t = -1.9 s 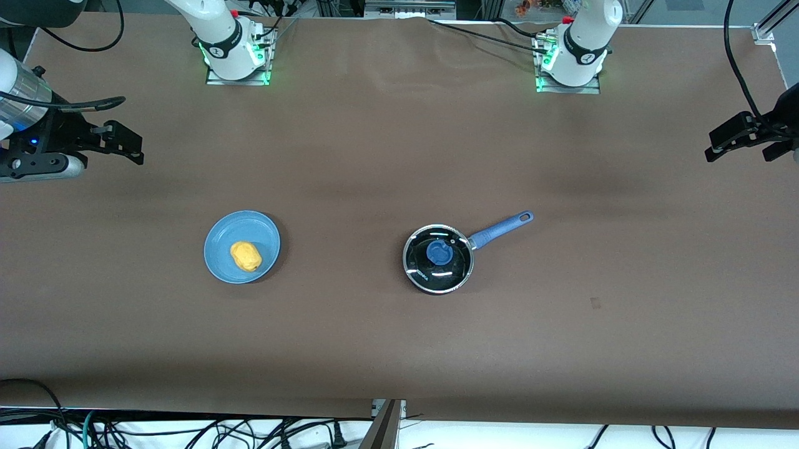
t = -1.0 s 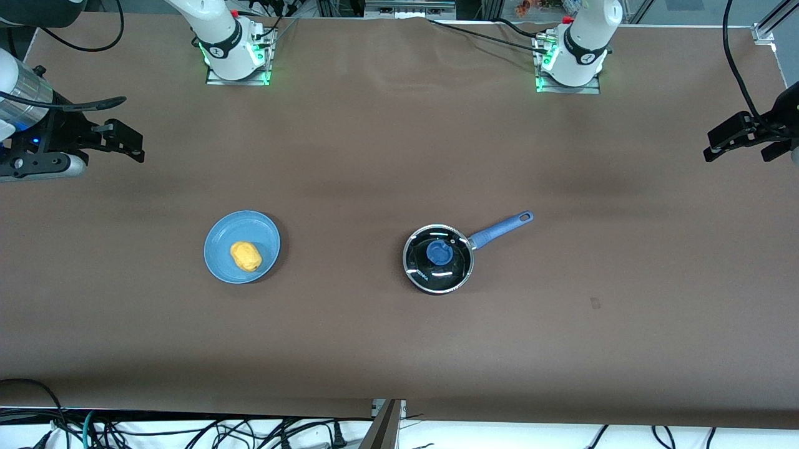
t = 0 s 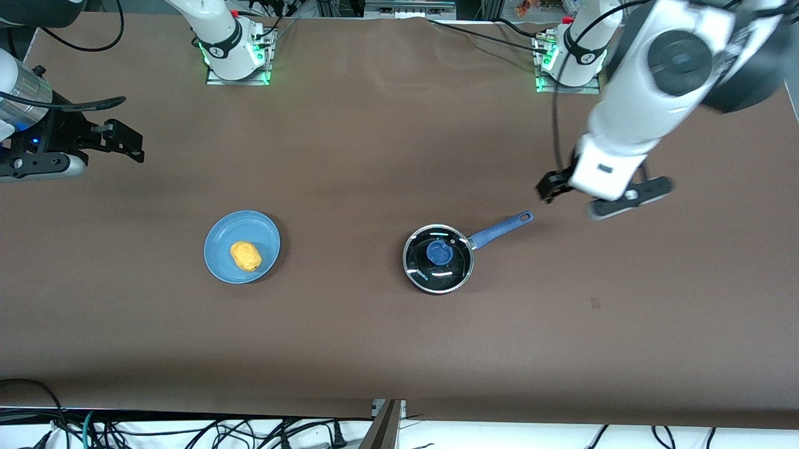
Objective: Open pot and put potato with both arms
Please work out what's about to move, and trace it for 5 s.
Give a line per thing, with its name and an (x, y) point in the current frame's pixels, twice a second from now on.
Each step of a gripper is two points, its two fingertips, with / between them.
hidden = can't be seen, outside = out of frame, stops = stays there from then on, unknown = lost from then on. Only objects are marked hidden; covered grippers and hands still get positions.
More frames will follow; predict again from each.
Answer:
robot's left gripper: (549, 198)/(592, 183) (488, 229)/(522, 208) (455, 248)/(484, 225) (432, 258)/(458, 232) (429, 264)/(454, 238) (427, 269)/(451, 243) (429, 272)/(452, 246) (429, 272)/(451, 248) (433, 269)/(449, 252) stops
robot's right gripper: (89, 161)/(140, 158) (91, 164)/(142, 161) (101, 175)/(149, 172) (108, 190)/(155, 187) (127, 206)/(172, 203) (127, 209)/(172, 205) (122, 188)/(167, 184) (137, 197)/(180, 193) (172, 216)/(211, 211) (216, 244)/(251, 234) (227, 263)/(258, 247)

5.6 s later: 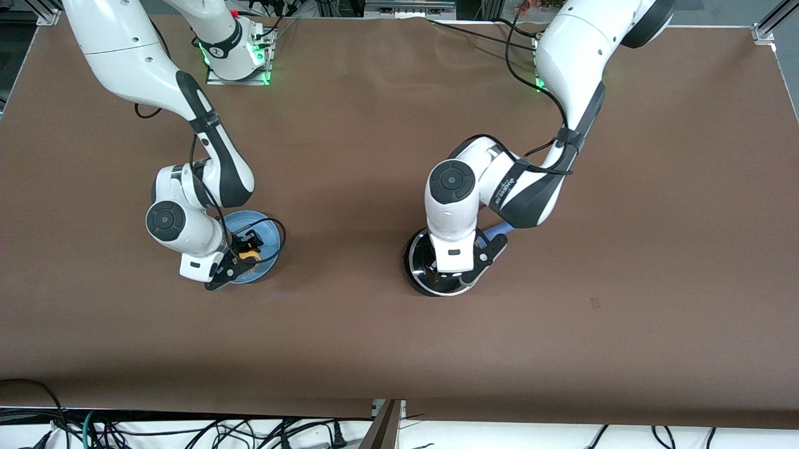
yellow potato: (246, 256) (250, 257) (309, 235) (390, 228) (422, 246) (437, 263) (448, 265) stops
glass lid with blue knob: (443, 261) (483, 253) (555, 234) (646, 214) (714, 207) (739, 202) (743, 193) (728, 180) (716, 180) (713, 181) (705, 185)
robot's left gripper: (445, 270)/(457, 257) (477, 269)/(489, 256) (556, 246)/(572, 234) (642, 226)/(660, 216) (714, 219)/(734, 213) (742, 216)/(764, 212) (741, 207)/(763, 203) (720, 192)/(741, 188) (707, 190)/(728, 187) stops
robot's right gripper: (232, 263)/(256, 249) (234, 259)/(254, 250) (297, 233)/(319, 233) (388, 218)/(409, 224) (420, 240)/(439, 248) (406, 240)/(435, 251) (325, 236)/(362, 245) (207, 180)/(249, 185) (147, 149)/(193, 147) (106, 147)/(153, 142) (92, 146)/(142, 142)

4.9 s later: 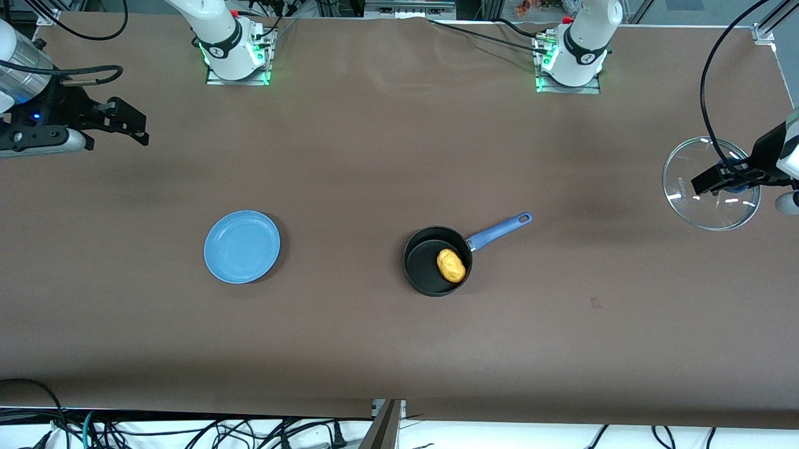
glass lid with blue knob: (712, 183) (676, 193) (657, 203) (634, 234) (604, 236) (593, 229) (584, 234) stops
robot's left gripper: (704, 194)/(725, 191) (660, 204)/(678, 200) (658, 212)/(676, 207) (626, 248)/(642, 244) (600, 244)/(614, 242) (589, 236)/(603, 233) (580, 242)/(592, 240) (582, 243)/(604, 242) (595, 248)/(627, 244) (632, 251)/(671, 243) (675, 233)/(721, 220)

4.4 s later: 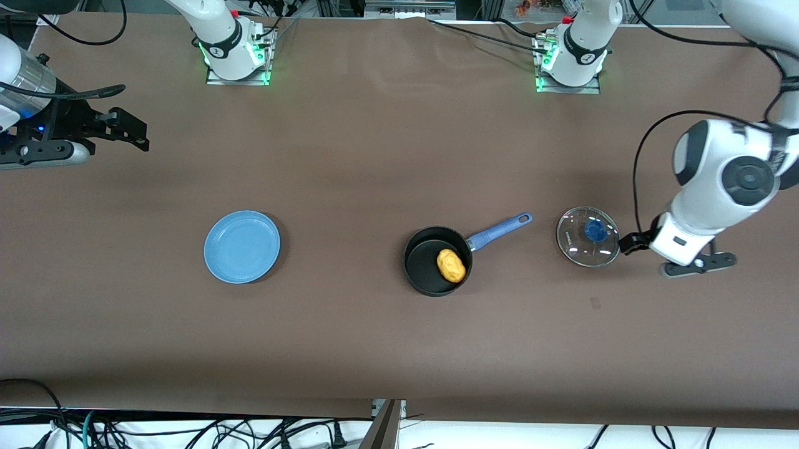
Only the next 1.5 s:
robot's left gripper: (626, 251)/(665, 244) (669, 238)/(714, 226) (681, 215)/(732, 203) (686, 188)/(739, 181)

